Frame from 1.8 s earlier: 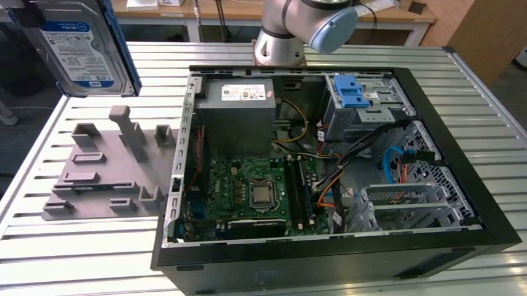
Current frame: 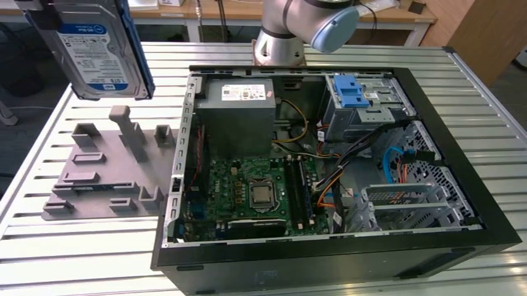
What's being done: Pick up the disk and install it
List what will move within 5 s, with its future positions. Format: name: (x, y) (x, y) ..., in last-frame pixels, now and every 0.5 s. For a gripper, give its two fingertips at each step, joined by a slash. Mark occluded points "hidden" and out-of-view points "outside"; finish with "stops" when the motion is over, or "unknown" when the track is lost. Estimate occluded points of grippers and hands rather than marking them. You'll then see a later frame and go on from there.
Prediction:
hard disk in blue caddy: (95, 46) (99, 47) (103, 48) (107, 50) (111, 51) (114, 51) (117, 50) (119, 50) (122, 50) (125, 52) (128, 53)
gripper: (67, 21)/(58, 32) (72, 22)/(63, 33) (77, 23)/(68, 34) (81, 24)/(72, 35) (84, 25)/(75, 36) (88, 26)/(79, 37) (88, 23)/(79, 34) (92, 23)/(83, 33) (95, 24)/(86, 35) (97, 25)/(88, 36) (100, 26)/(91, 37)

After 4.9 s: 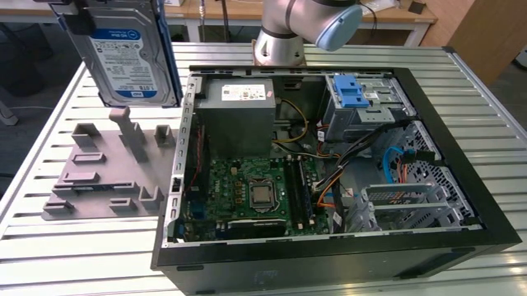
hard disk in blue caddy: (128, 53) (132, 54) (136, 55) (140, 56) (143, 57) (147, 58) (150, 59) (155, 60) (161, 61) (167, 62) (175, 62)
gripper: (99, 26)/(91, 37) (103, 27)/(94, 38) (107, 28)/(98, 39) (110, 29)/(102, 40) (114, 30)/(106, 42) (117, 31)/(109, 43) (120, 33)/(112, 44) (125, 34)/(117, 45) (131, 34)/(124, 46) (138, 35)/(131, 47) (147, 35)/(140, 47)

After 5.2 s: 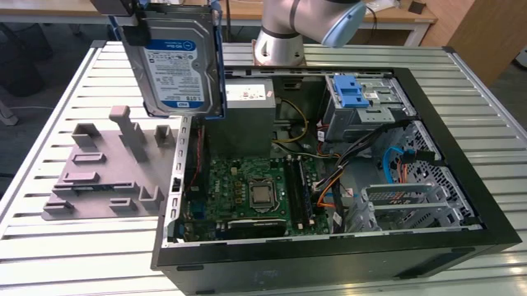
hard disk in blue caddy: (179, 62) (190, 62) (198, 62) (207, 62) (215, 62) (222, 62) (229, 63) (236, 63) (243, 63) (252, 63) (259, 63)
gripper: (151, 35)/(145, 47) (162, 36)/(157, 47) (172, 36)/(167, 47) (179, 35)/(175, 47) (191, 35)/(187, 47) (199, 37)/(196, 49) (205, 38)/(202, 50) (212, 38)/(209, 50) (220, 38)/(218, 50) (228, 38)/(227, 51) (236, 39)/(234, 51)

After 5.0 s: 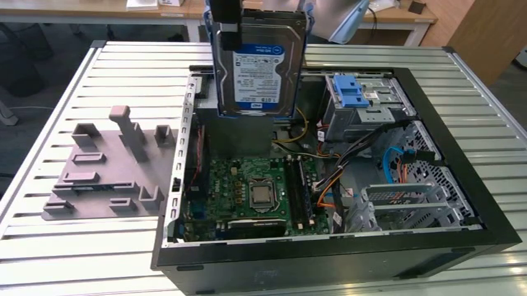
hard disk in blue caddy: (259, 63) (266, 63) (274, 64) (281, 65) (288, 65) (294, 68) (299, 72) (302, 77) (309, 81) (316, 86) (322, 91)
gripper: (236, 39)/(234, 51) (244, 39)/(243, 51) (250, 39)/(249, 51) (256, 39)/(256, 51) (264, 40)/(265, 52) (271, 41)/(272, 53) (274, 46)/(275, 58) (277, 52)/(278, 65) (281, 56)/(282, 70) (289, 60)/(291, 74) (294, 65)/(296, 80)

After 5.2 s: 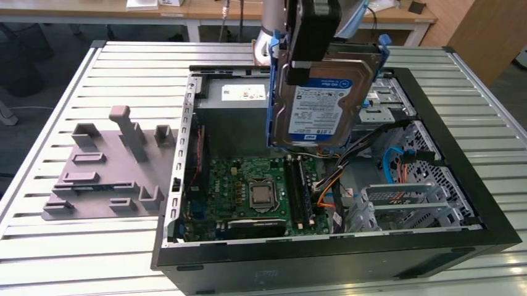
hard disk in blue caddy: (324, 94) (331, 98) (337, 103) (344, 106) (350, 113) (356, 120) (361, 126) (366, 129) (370, 132) (375, 134) (380, 138)
gripper: (296, 68)/(298, 83) (300, 75)/(302, 91) (306, 78)/(309, 94) (314, 80)/(318, 96) (320, 87)/(324, 104) (326, 93)/(330, 110) (330, 100)/(334, 117) (335, 106)/(340, 124) (341, 108)/(346, 126) (347, 109)/(352, 127) (349, 112)/(355, 131)

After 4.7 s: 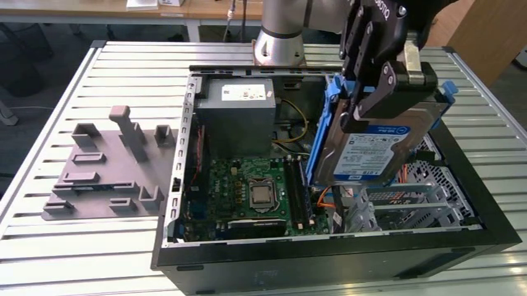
hard disk in blue caddy: (377, 136) (381, 139) (385, 142) (390, 142) (397, 143) (403, 143) (410, 143) (416, 144) (424, 144) (431, 144) (436, 144)
gripper: (347, 110)/(353, 128) (351, 114)/(357, 133) (357, 117)/(364, 136) (362, 118)/(369, 137) (368, 119)/(375, 137) (376, 119)/(383, 138) (381, 119)/(389, 138) (387, 120)/(395, 138) (395, 120)/(404, 138) (403, 120)/(412, 138) (407, 120)/(416, 139)

